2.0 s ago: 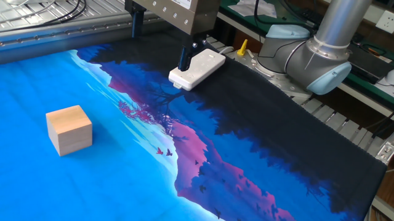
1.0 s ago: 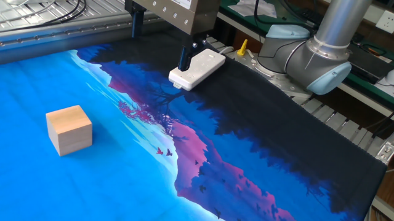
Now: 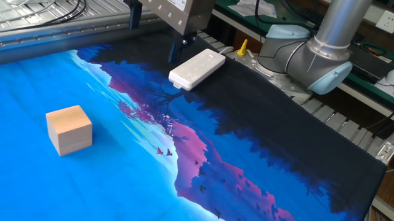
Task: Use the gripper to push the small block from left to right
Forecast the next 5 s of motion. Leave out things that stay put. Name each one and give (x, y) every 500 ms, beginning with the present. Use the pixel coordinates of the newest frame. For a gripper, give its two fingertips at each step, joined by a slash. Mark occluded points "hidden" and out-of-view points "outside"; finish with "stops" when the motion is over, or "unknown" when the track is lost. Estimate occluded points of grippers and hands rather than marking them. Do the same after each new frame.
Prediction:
robot gripper: (133, 28)/(173, 62) (144, 38)/(173, 61) (155, 47)/(172, 60) (164, 55)/(172, 60) (171, 57)/(176, 60) (169, 53)/(174, 56) (166, 47)/(171, 50) (167, 47)/(172, 50) (169, 48)/(174, 51) (171, 50)/(176, 53) (155, 42)/(159, 45)

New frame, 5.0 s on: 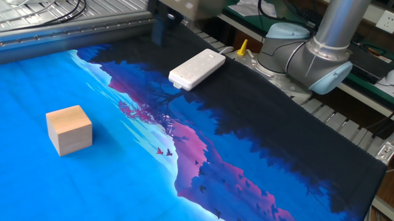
robot gripper: (155, 42)/(159, 45) (119, 36)/(124, 38) (103, 42)/(108, 44) (107, 42)/(112, 44) (111, 40)/(116, 43) (95, 47)/(100, 50) (73, 65)/(79, 68) (62, 79)/(68, 82) (53, 95)/(59, 98) (52, 103)/(58, 106) (53, 109)/(59, 112)

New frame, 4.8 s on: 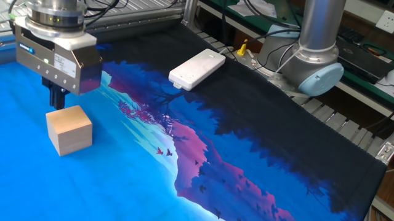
wooden block: (70, 130) (70, 132) (72, 133) (72, 133) (70, 133) (70, 133) (70, 134) (70, 137) (74, 139) (78, 142) (84, 145)
robot gripper: (54, 106)/(59, 109) (53, 113)/(59, 116) (55, 119)/(60, 122) (56, 118)/(61, 121) (54, 114)/(59, 117) (51, 113)/(56, 116) (51, 117)/(57, 120) (53, 122)/(59, 126) (57, 122)/(62, 126) (62, 125)/(68, 128) (68, 128)/(74, 132)

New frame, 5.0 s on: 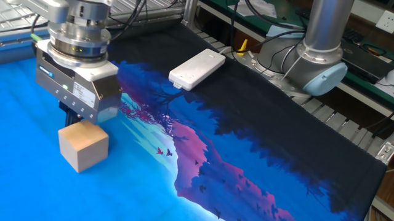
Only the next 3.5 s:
wooden block: (84, 145) (96, 156) (103, 165) (110, 175) (119, 189) (122, 196) stops
robot gripper: (68, 128)/(74, 132) (83, 135)/(88, 139) (90, 143)/(96, 147) (99, 152)/(104, 156) (113, 163)/(118, 167) (116, 169)/(122, 173) (108, 162)/(113, 167) (103, 149)/(109, 153)

